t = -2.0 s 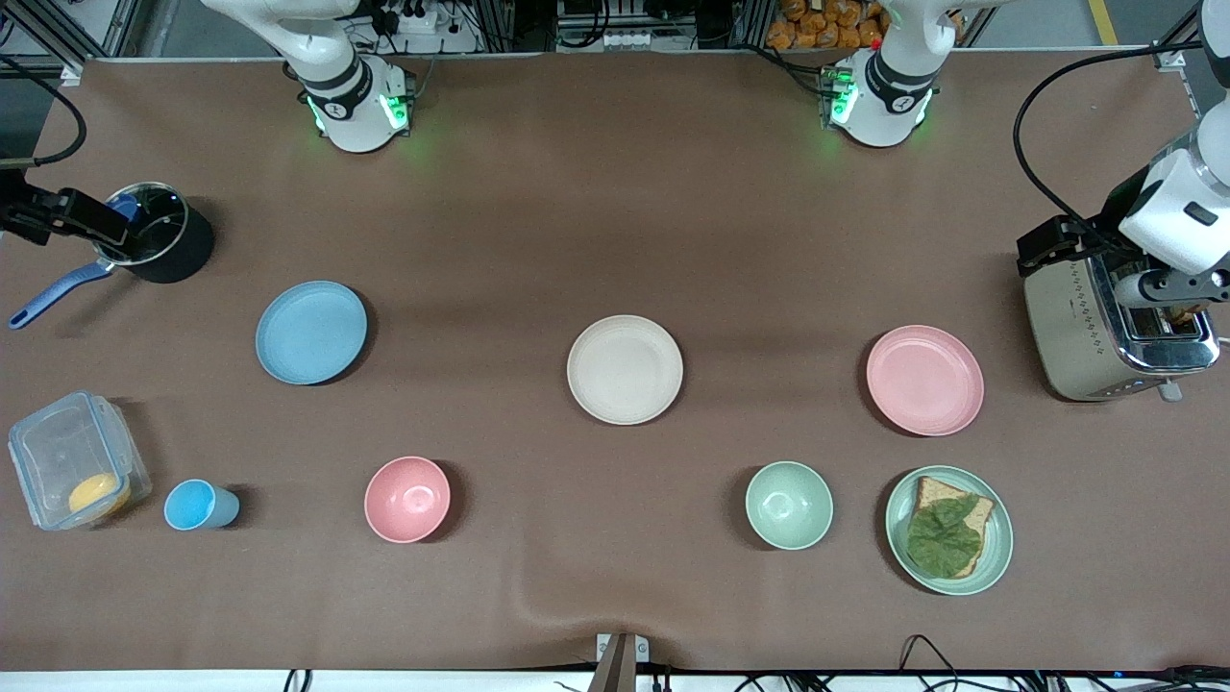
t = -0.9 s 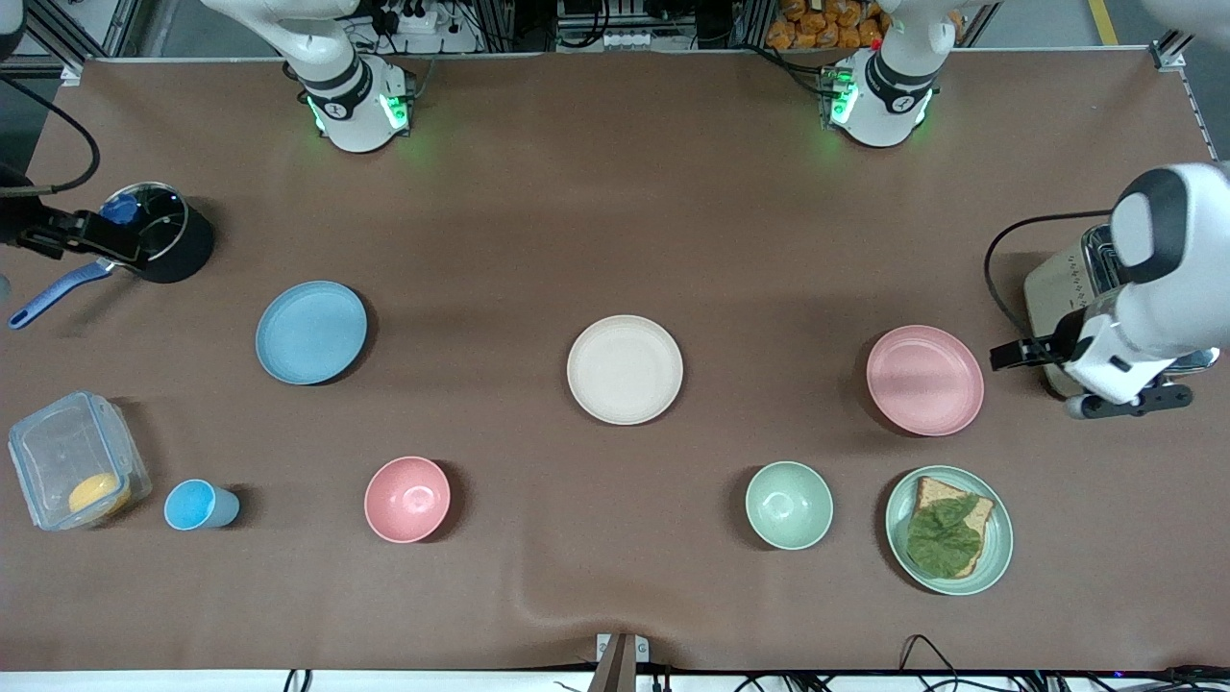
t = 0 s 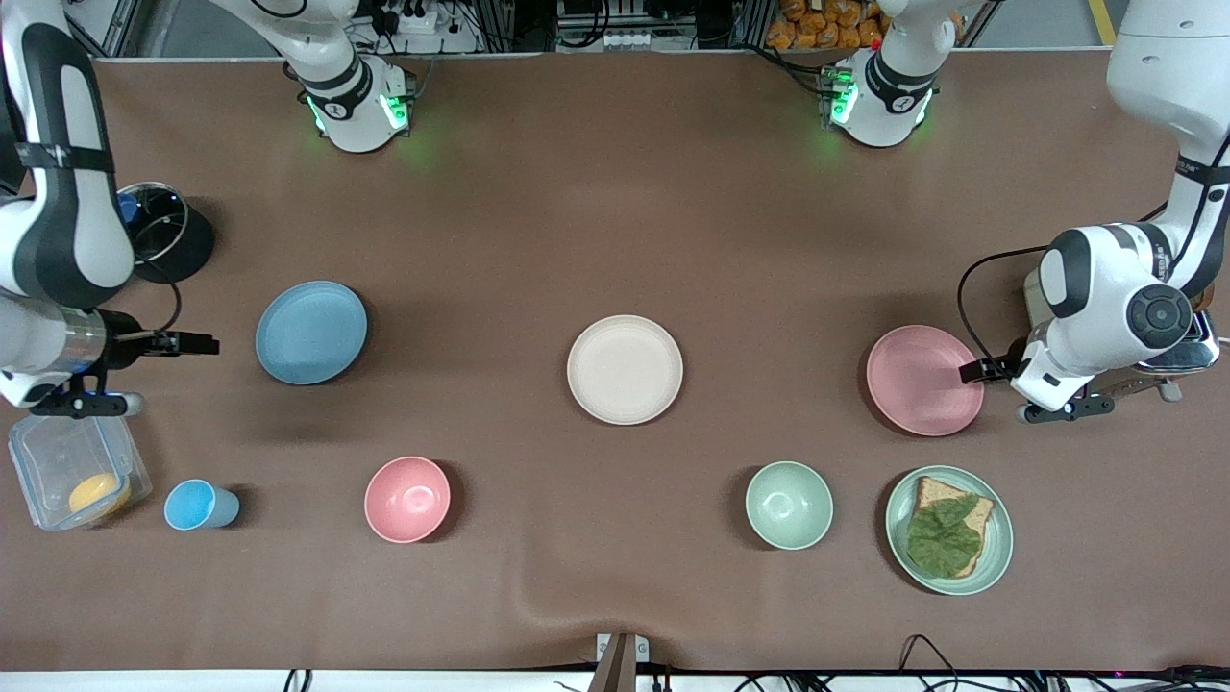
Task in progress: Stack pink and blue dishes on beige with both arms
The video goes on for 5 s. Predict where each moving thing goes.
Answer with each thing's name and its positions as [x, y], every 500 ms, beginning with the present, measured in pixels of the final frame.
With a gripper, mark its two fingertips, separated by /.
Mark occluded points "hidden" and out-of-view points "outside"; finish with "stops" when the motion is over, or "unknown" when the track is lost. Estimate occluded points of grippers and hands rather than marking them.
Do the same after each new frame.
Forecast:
pink plate: [924, 381] [924, 381] [924, 381] [925, 387] [855, 390] [712, 353] [630, 352] [627, 357] [624, 362] stops
blue plate: [311, 333] [311, 333] [311, 333] [311, 333] [313, 333] [320, 329] [306, 333] [308, 336] [311, 338] [316, 341] [350, 343]
robot's left gripper: [966, 379]/[1017, 372] [965, 380]/[1011, 373] [970, 379]/[994, 375] [977, 381]/[981, 380] [914, 383]/[917, 383] [770, 337]/[773, 337] [682, 329]/[684, 329] [672, 343]/[675, 342] [670, 342]/[673, 341] [667, 345]/[679, 340] [704, 374]/[751, 351]
robot's right gripper: [159, 348]/[214, 348] [211, 355]/[258, 351] [237, 358]/[280, 347] [247, 355]/[287, 341] [267, 349]/[281, 343] [270, 339]/[273, 338] [253, 343]/[255, 342] [252, 346]/[254, 346] [255, 348]/[257, 348] [256, 350]/[258, 349] [279, 347]/[281, 347]

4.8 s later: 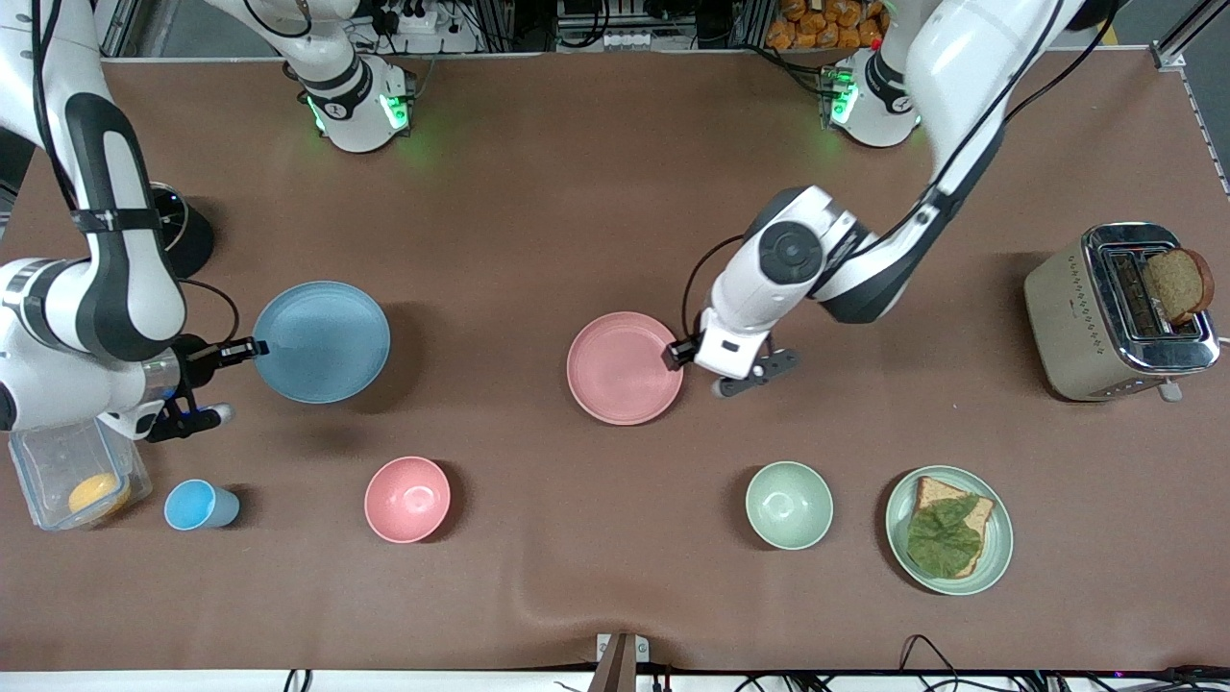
blue plate: [321, 342] [415, 343] [516, 348] [583, 355] [618, 362] stops
robot's left gripper: [676, 364]/[712, 348] [787, 384]/[842, 361] [899, 374]/[965, 355] [953, 336]/[1027, 312] [1014, 328]/[1095, 311] [1031, 315]/[1112, 301] [1029, 312]/[1109, 300] [1030, 311]/[1109, 300] [1039, 303]/[1124, 297] [1044, 298]/[1130, 291] [1036, 292]/[1120, 287]
robot's right gripper: [263, 348]/[265, 347] [341, 342]/[344, 342] [460, 343]/[463, 343] [548, 341]/[550, 341] [564, 349]/[567, 350] [573, 355]/[583, 356] [552, 361]/[595, 364] [489, 368]/[533, 374] [387, 374]/[437, 380] [282, 370]/[338, 379] [162, 337]/[225, 349]

